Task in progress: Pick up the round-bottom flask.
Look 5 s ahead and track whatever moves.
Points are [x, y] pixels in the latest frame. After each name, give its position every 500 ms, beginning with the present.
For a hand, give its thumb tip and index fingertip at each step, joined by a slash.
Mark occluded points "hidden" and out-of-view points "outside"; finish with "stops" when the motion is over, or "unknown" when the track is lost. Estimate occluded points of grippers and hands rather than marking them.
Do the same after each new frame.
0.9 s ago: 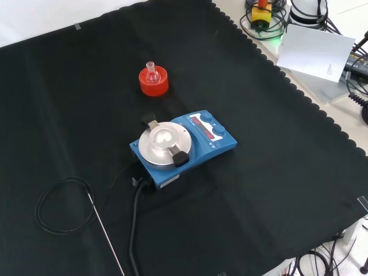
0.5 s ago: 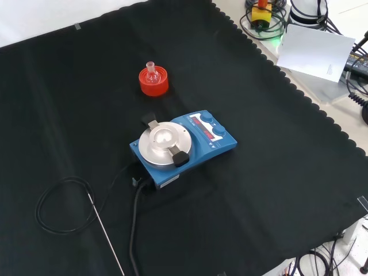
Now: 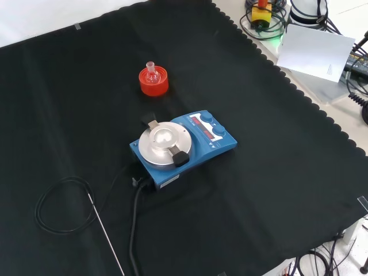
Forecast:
white five-fingered robot hand: outside outside outside [162, 16]/[135, 11] [164, 36]/[136, 29] [163, 47]/[135, 41] [161, 54]/[134, 50] [159, 62]/[132, 59] [158, 66]/[131, 63] [158, 70]/[133, 66] [156, 70]/[134, 68]

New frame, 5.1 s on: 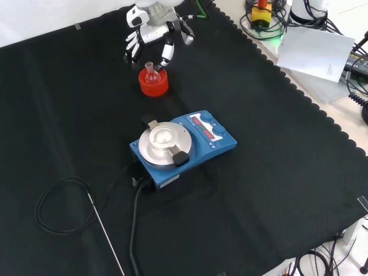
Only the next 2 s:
white five-fingered robot hand: [156, 70]/[134, 68] [156, 71]/[136, 69] [158, 71]/[141, 67] [159, 70]/[141, 66] [159, 64]/[140, 61]

